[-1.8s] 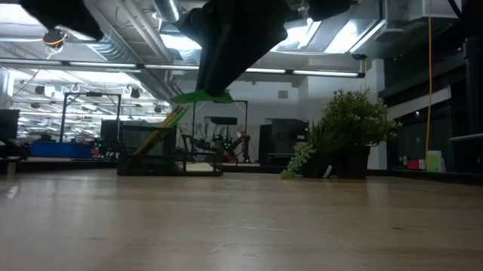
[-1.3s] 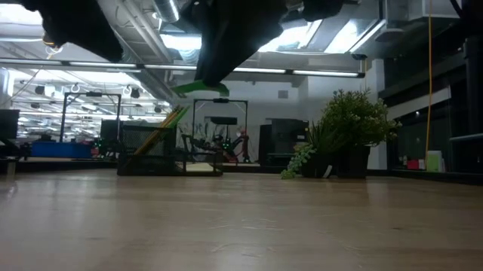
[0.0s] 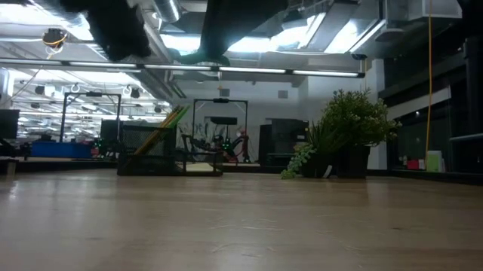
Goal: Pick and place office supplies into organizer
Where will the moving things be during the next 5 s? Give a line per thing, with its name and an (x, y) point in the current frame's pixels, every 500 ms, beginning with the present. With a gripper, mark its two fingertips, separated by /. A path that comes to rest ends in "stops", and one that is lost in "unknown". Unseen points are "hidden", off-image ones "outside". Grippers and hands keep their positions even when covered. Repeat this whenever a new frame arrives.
green plastic utility knife: (202, 58) (202, 57) (194, 53) (192, 51) (190, 49) (188, 49) (186, 48) (180, 45) (174, 42) (167, 42) (159, 59)
robot's left gripper: (149, 53)/(140, 34) (163, 59)/(155, 39) (180, 61)/(174, 39) (187, 60)/(180, 36) (189, 53)/(182, 28) (186, 60)/(182, 46) (184, 58)/(183, 56) (180, 57)/(179, 55) (188, 39)/(187, 37) (176, 51)/(176, 49) (158, 55)/(158, 54)
robot's right gripper: (208, 56)/(203, 55) (210, 55)/(205, 54) (202, 53)/(198, 50) (199, 51)/(195, 48) (199, 51)/(195, 48) (193, 51)/(190, 48) (195, 52)/(191, 49) (206, 58)/(195, 51) (252, 74)/(243, 66) (251, 84)/(251, 84) (236, 114)/(236, 114)

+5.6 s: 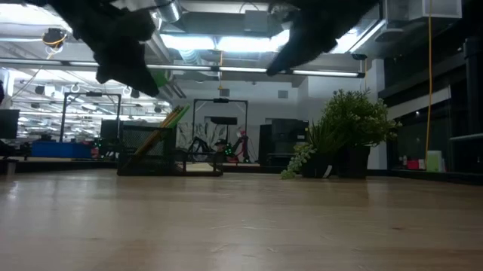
green plastic utility knife: (149, 79) (147, 114) (149, 135) (149, 136) (146, 167) stops
robot's left gripper: (155, 95)/(156, 94) (147, 126)/(148, 126) (146, 144)/(147, 144) (145, 144)/(146, 145) (145, 142)/(149, 143) (173, 115)/(175, 115) (170, 57)/(170, 57) (161, 52)/(160, 52) (152, 47)/(152, 47) (141, 43)/(141, 43) (137, 42)/(137, 42)
robot's right gripper: (263, 72)/(263, 72) (267, 58)/(267, 58) (270, 58)/(270, 58) (270, 58)/(270, 58) (270, 57)/(270, 58) (273, 51)/(273, 51) (303, 3)/(303, 3) (308, 21)/(308, 21) (333, 0)/(333, 1) outside (393, 7)/(392, 8)

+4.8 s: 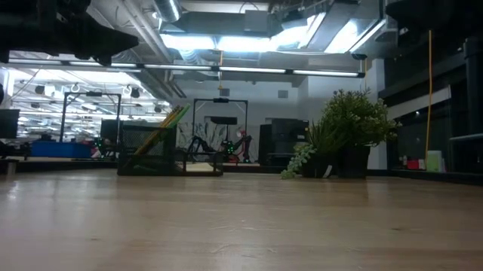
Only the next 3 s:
robot's left gripper: (138, 42)/(138, 42) (136, 51)/(136, 51) (133, 63)/(133, 63) stops
robot's right gripper: (384, 8)/(384, 8) (394, 14)/(394, 15) (404, 20)/(404, 21) (399, 19)/(399, 19) (399, 35)/(399, 36) (402, 17)/(400, 18) (395, 51)/(393, 52)

